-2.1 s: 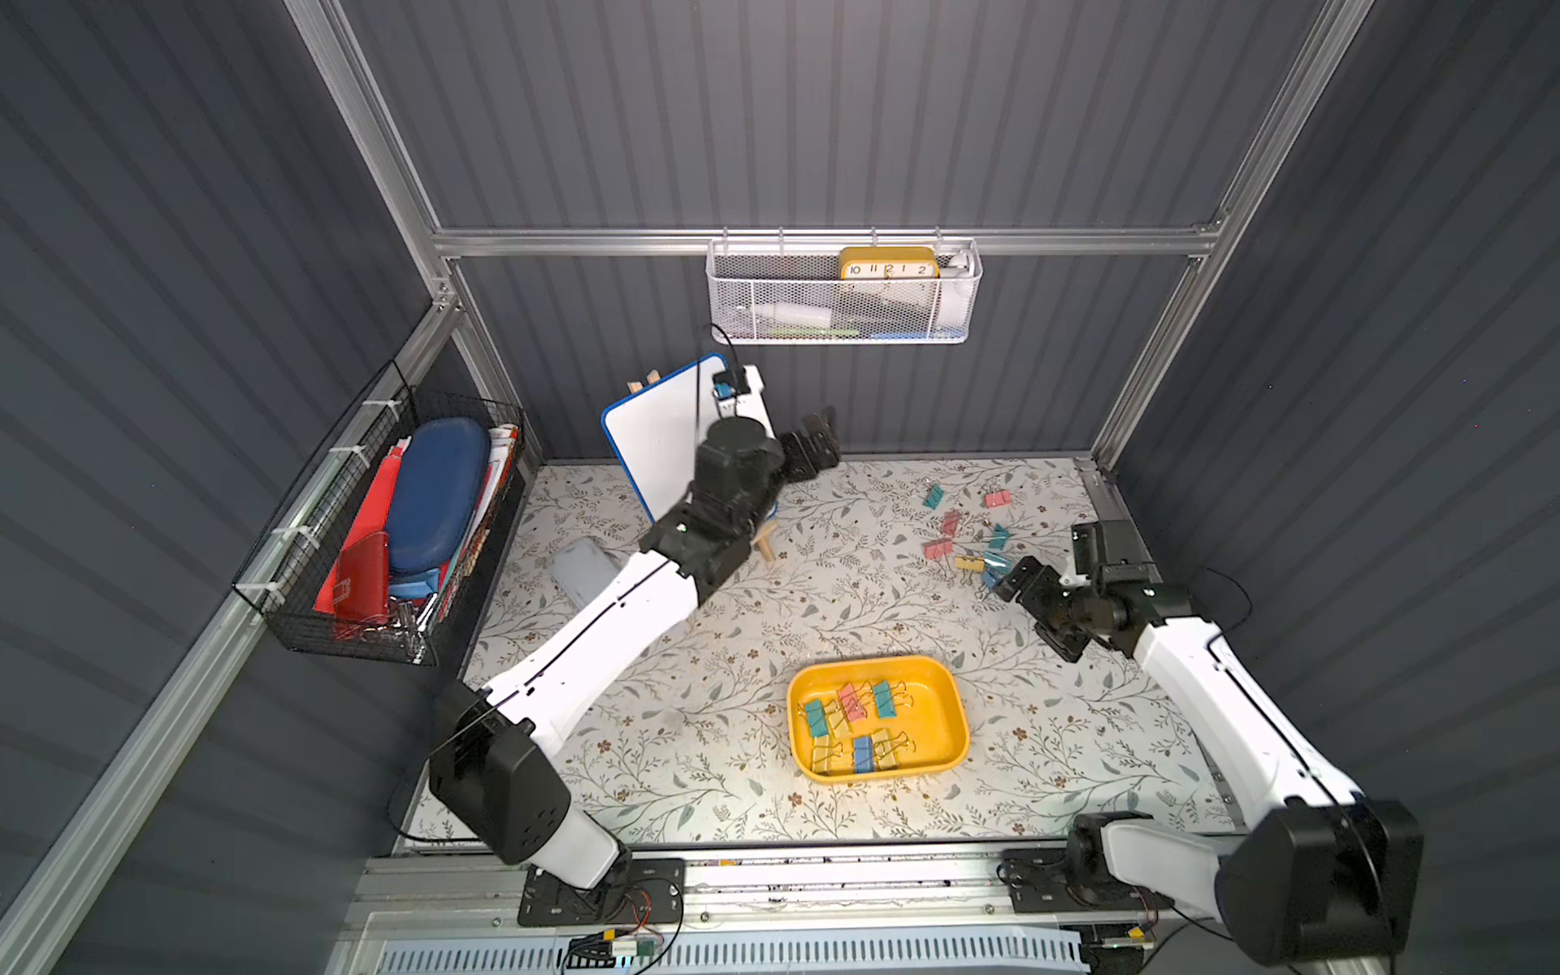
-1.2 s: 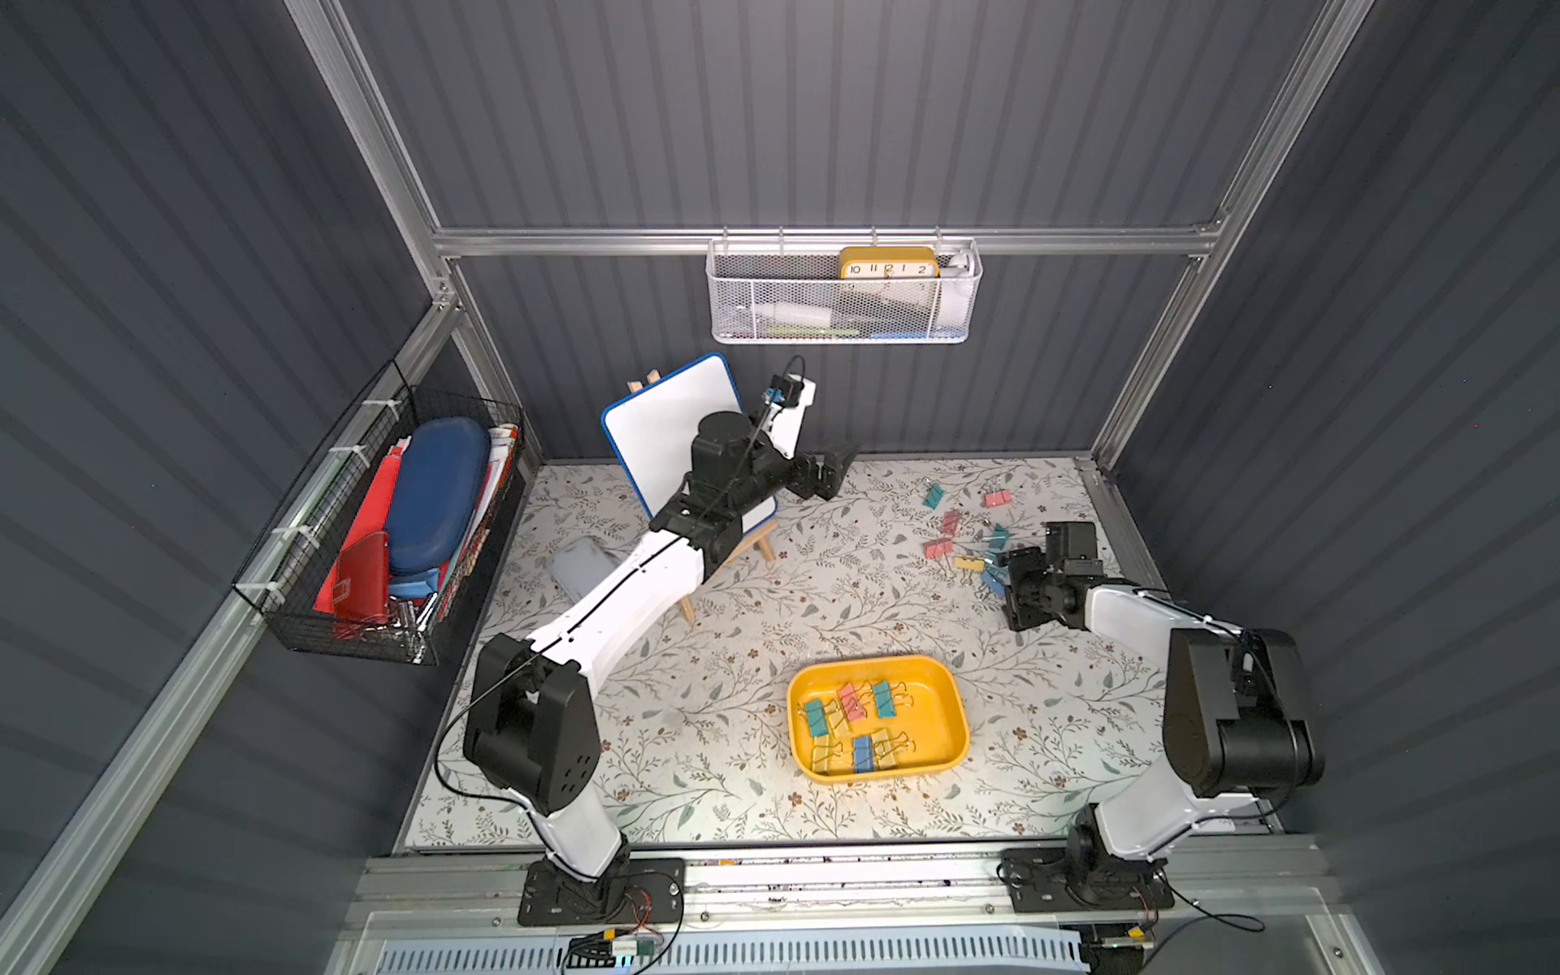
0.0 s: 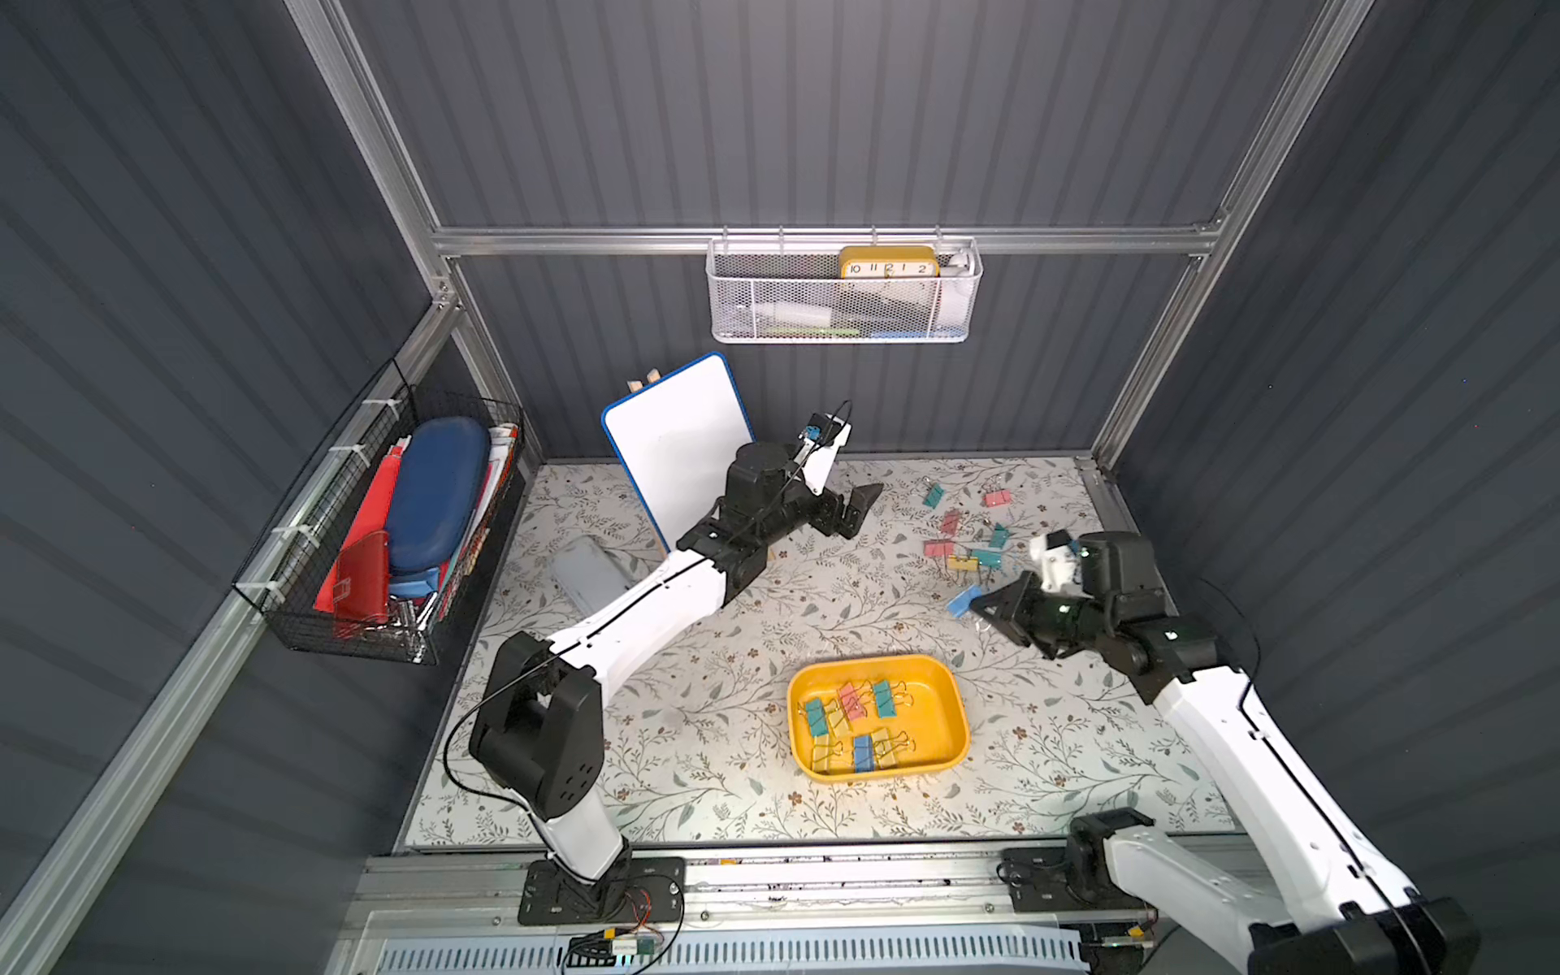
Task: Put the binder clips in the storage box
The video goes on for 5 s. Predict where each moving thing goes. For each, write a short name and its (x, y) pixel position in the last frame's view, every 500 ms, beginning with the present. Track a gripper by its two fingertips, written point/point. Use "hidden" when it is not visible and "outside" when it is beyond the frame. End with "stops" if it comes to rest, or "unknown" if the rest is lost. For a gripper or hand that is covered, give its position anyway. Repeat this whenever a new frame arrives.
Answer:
blue binder clip: (965, 600) (925, 704) (904, 729) (893, 728) (886, 723) (886, 706) stops
right gripper: (970, 600)/(975, 609) (928, 696)/(934, 704) (902, 717)/(912, 721) (891, 717)/(902, 722) (880, 711)/(897, 716) (874, 685)/(897, 691) (901, 622)/(922, 632) (946, 535)/(964, 553) (938, 526)/(955, 544) (937, 518)/(948, 531) (931, 562)/(936, 571)

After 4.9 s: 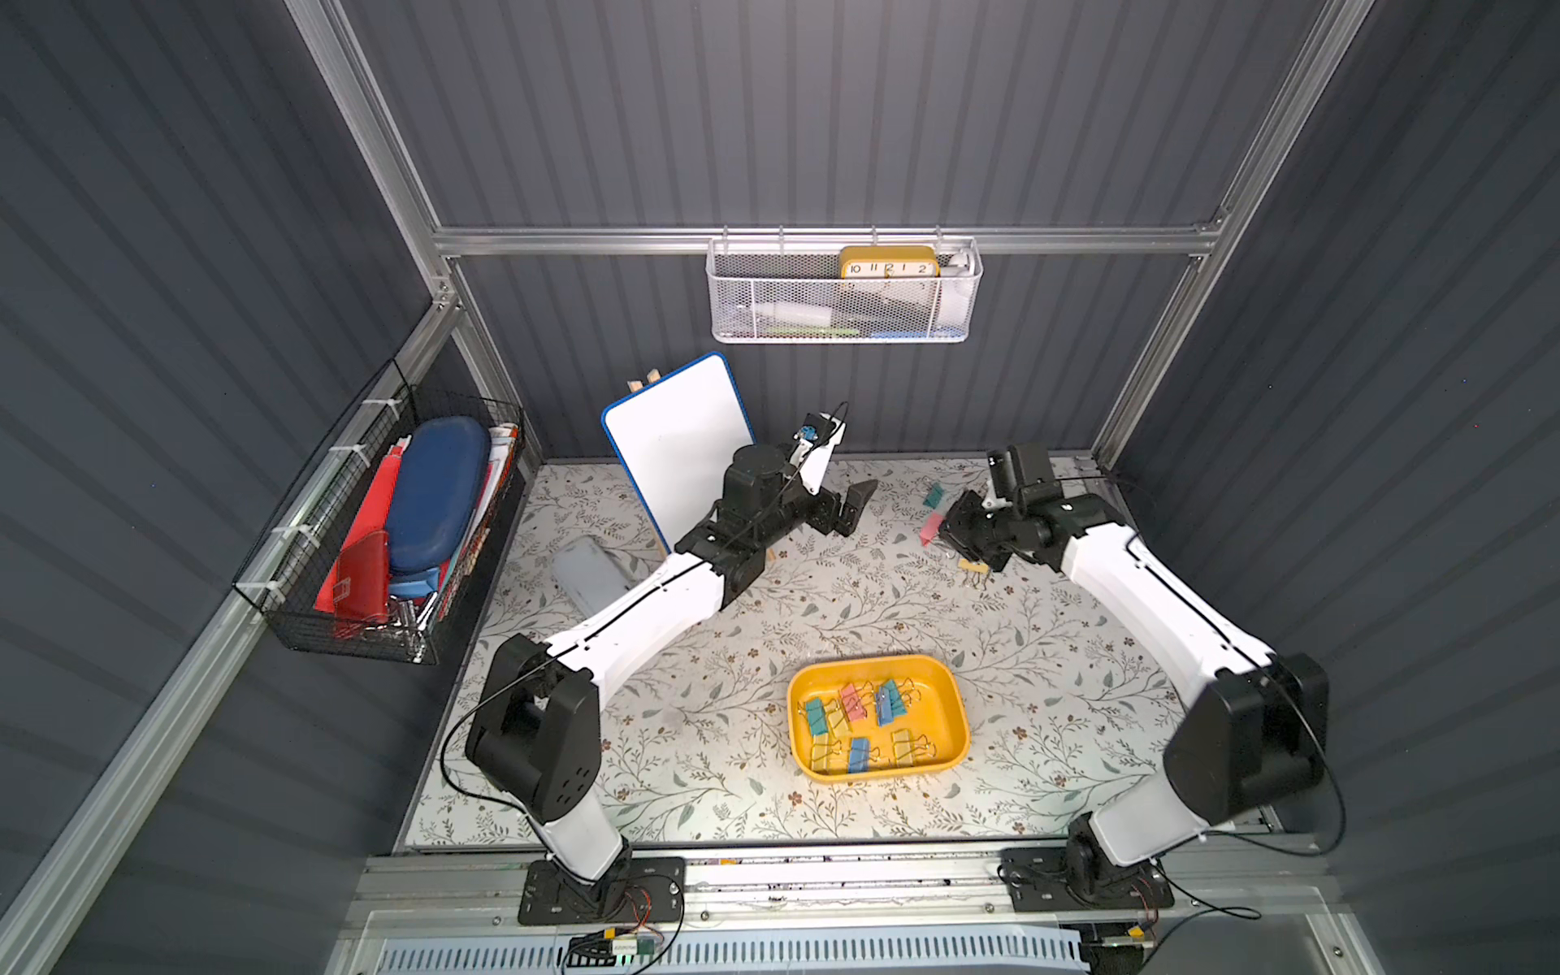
pink binder clip: (931, 526) (897, 656) (934, 704) (916, 697) stops
yellow binder clip: (975, 568) (975, 568) (975, 568) (975, 568) (975, 568) (975, 568) (975, 568) hidden (973, 554) (969, 579) (945, 708)
right gripper: (938, 526)/(943, 536) (912, 658)/(914, 668) (943, 704)/(948, 714) (924, 695)/(929, 704) (925, 669)/(938, 688) (965, 563)/(982, 579) (960, 546)/(982, 573) (961, 551)/(976, 574) (970, 546)/(978, 560) (972, 568)/(979, 579) (936, 691)/(948, 699)

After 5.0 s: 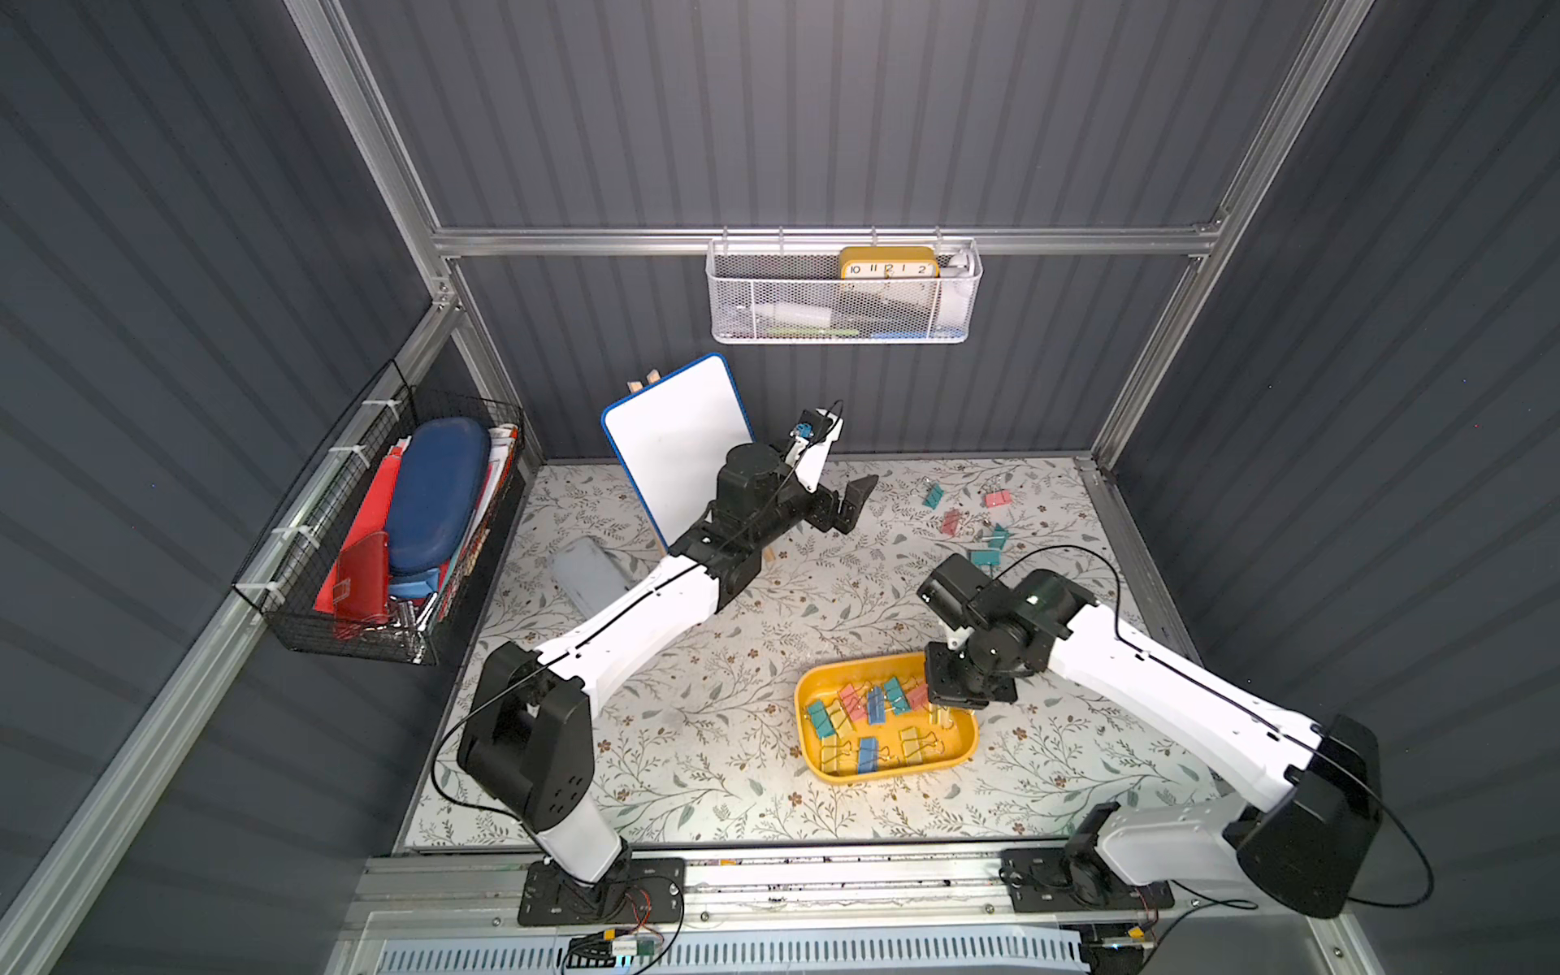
yellow binder clip: (943, 717) (924, 733) (907, 736) stops
right gripper: (934, 700)/(946, 707) (920, 691)/(938, 697) (921, 622)/(938, 631) (957, 532)/(977, 547) (969, 518)/(990, 537) (978, 524)/(994, 539) stops

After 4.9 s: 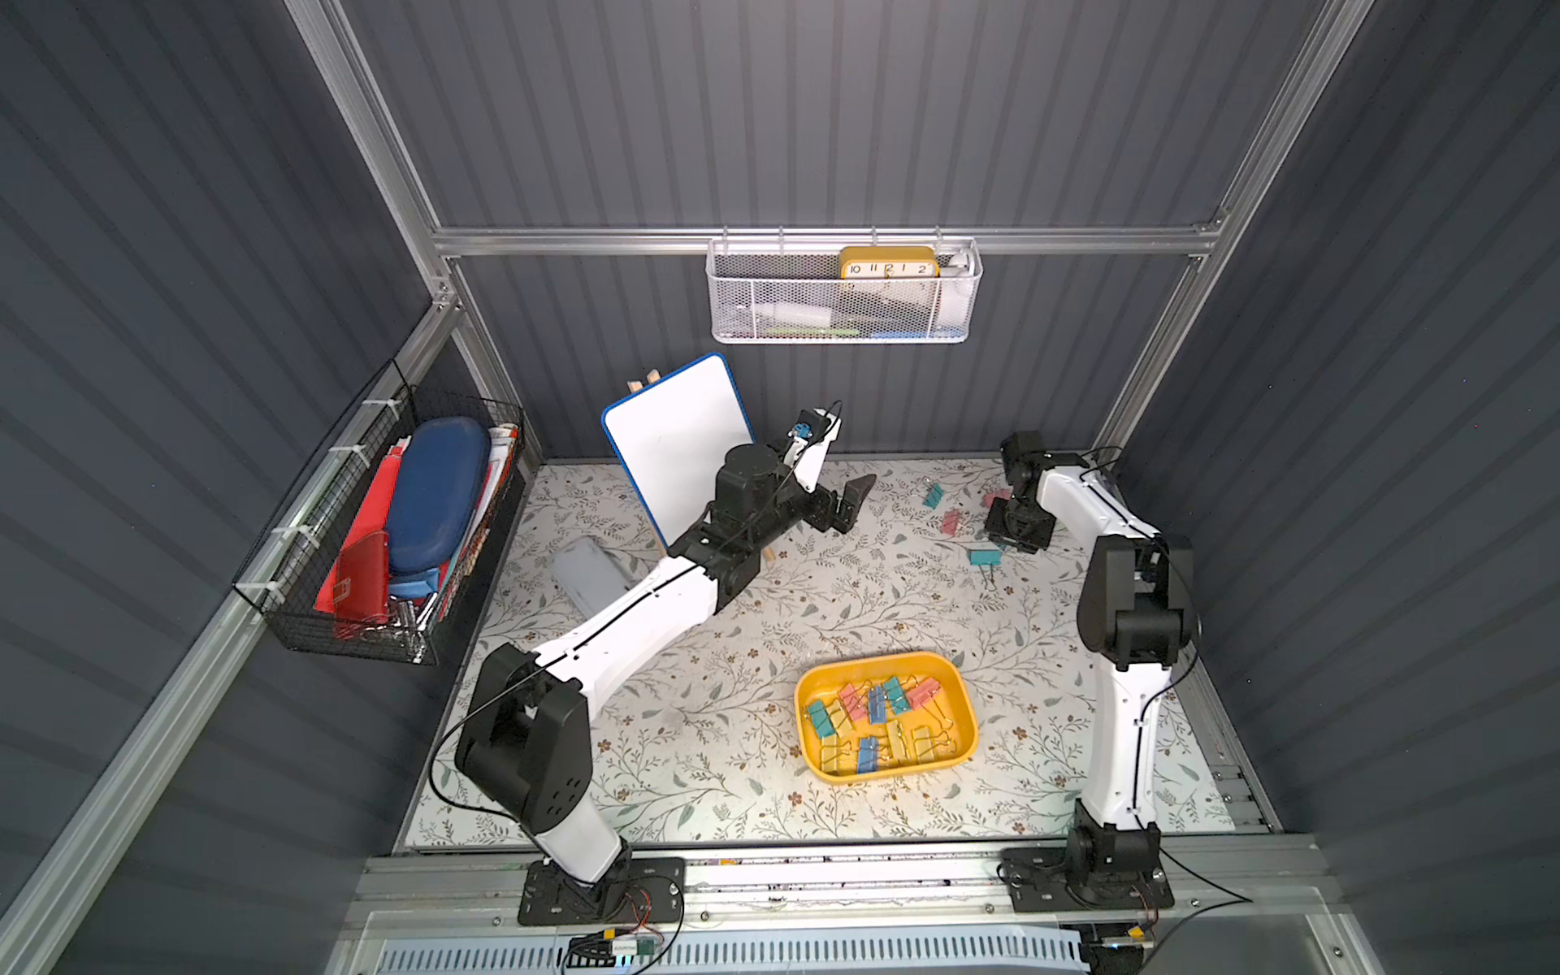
right gripper: (987, 531)/(1002, 544) (980, 522)/(997, 541) (977, 519)/(997, 546) (977, 521)/(992, 544) (955, 535)/(965, 548) (926, 705)/(935, 715) (899, 719)/(913, 729) (933, 603)/(953, 625) (961, 549)/(987, 581) (966, 545)/(999, 585) (964, 552)/(996, 591)

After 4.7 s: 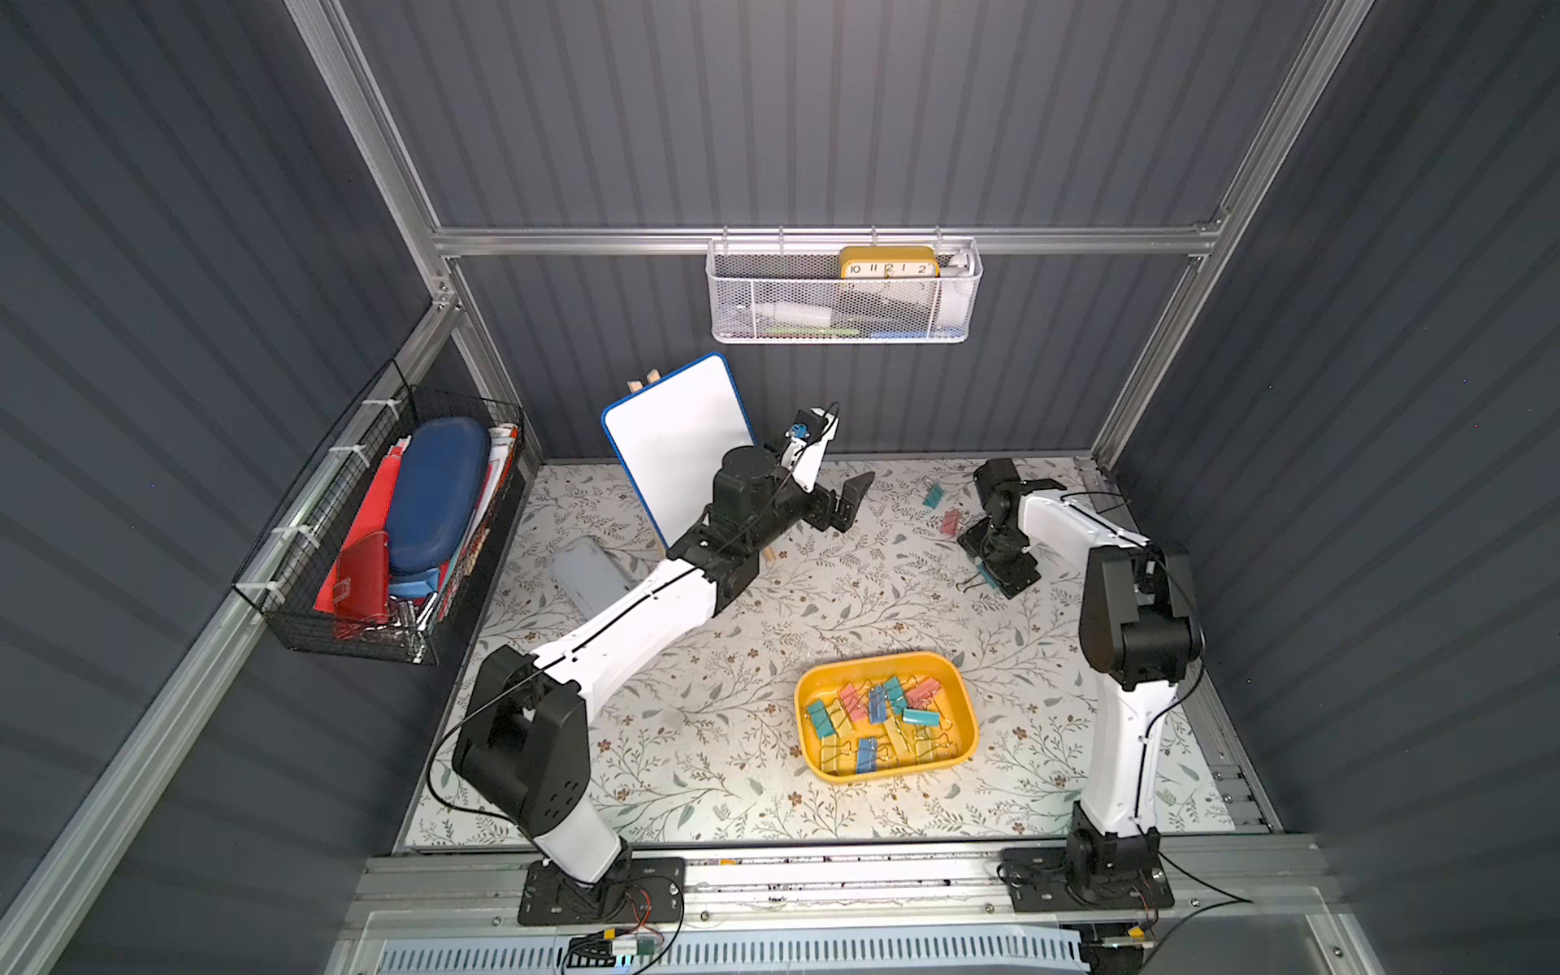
teal binder clip: (990, 573) hidden hidden hidden (948, 609) hidden hidden (897, 697) stops
left gripper: (875, 473)/(856, 478) (874, 470)/(854, 476) (873, 468)/(853, 475) (873, 468)/(853, 475) (873, 468)/(853, 475) (873, 468)/(853, 475) (873, 469)/(854, 477) (875, 473)/(856, 480) (867, 452)/(850, 455) (842, 444)/(824, 449) (849, 451)/(829, 459)
right gripper: (963, 544)/(999, 587) (966, 559)/(994, 594) (960, 578)/(982, 606) (936, 590)/(962, 615) (924, 578)/(956, 603) (936, 572)/(957, 590) (936, 603)/(952, 619) (919, 692)/(936, 712) (922, 547)/(942, 567) (937, 500)/(959, 523) (950, 504)/(966, 524)

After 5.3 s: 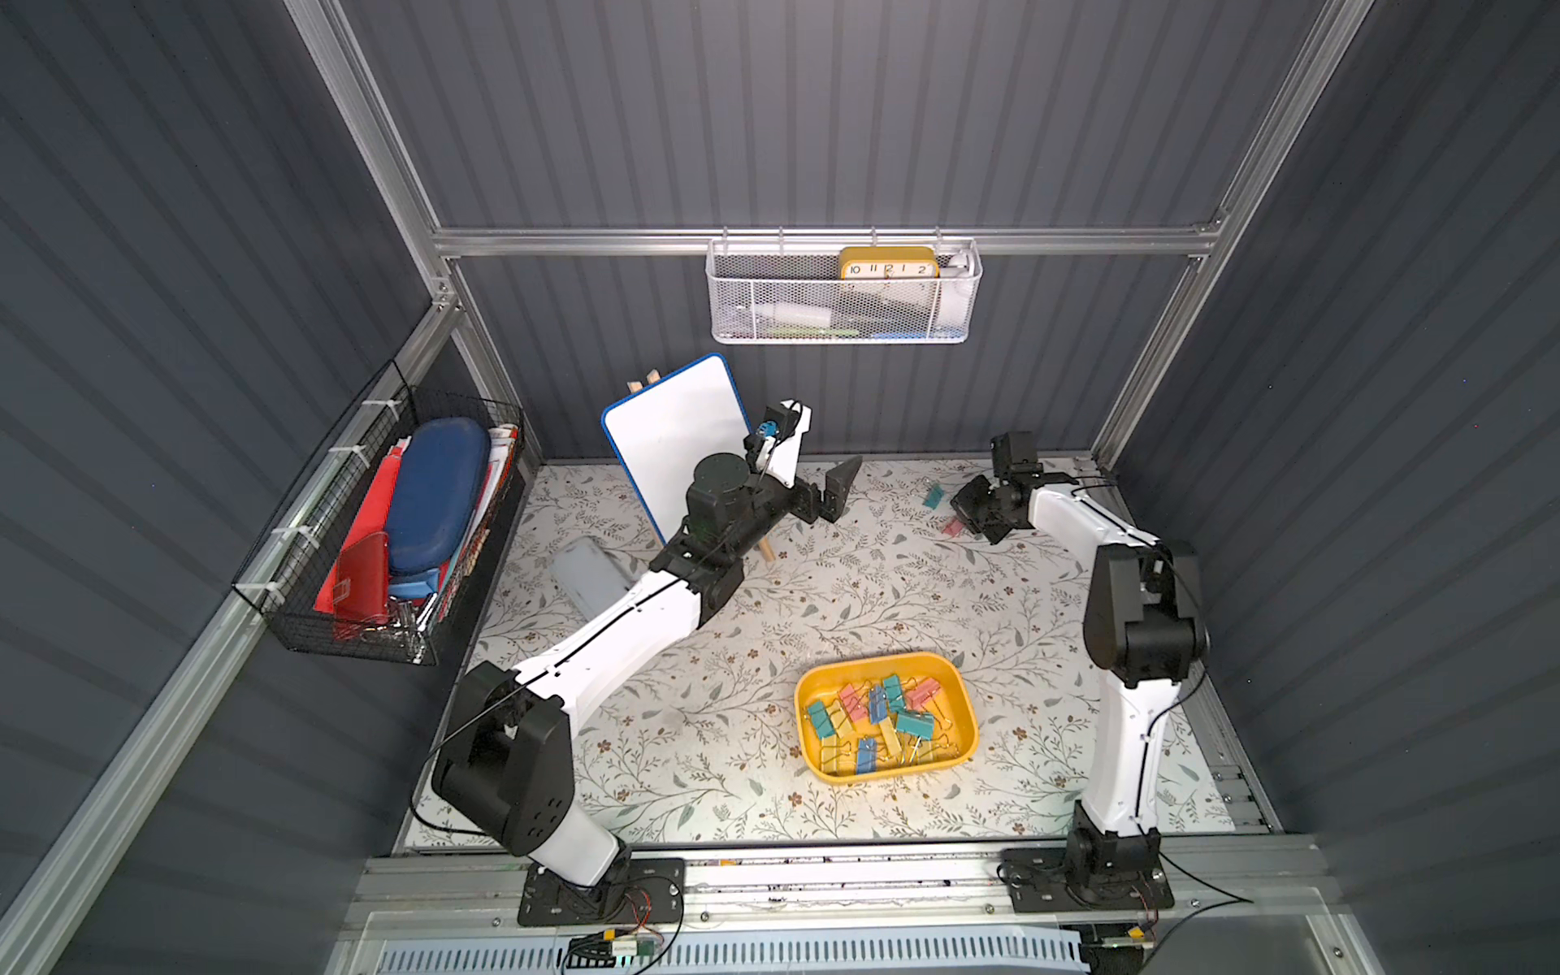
pink binder clip: (953, 524) (942, 563) (906, 650) (882, 724) stops
left gripper: (860, 458)/(841, 466) (890, 489)/(867, 497) (900, 503)/(877, 507) stops
right gripper: (953, 507)/(965, 524) (947, 552)/(955, 564) (908, 638)/(917, 648) (885, 692)/(898, 700) (909, 592)/(924, 605) (924, 506)/(942, 524) (899, 475)/(926, 502) (904, 487)/(929, 509) (916, 475)/(938, 497) stops

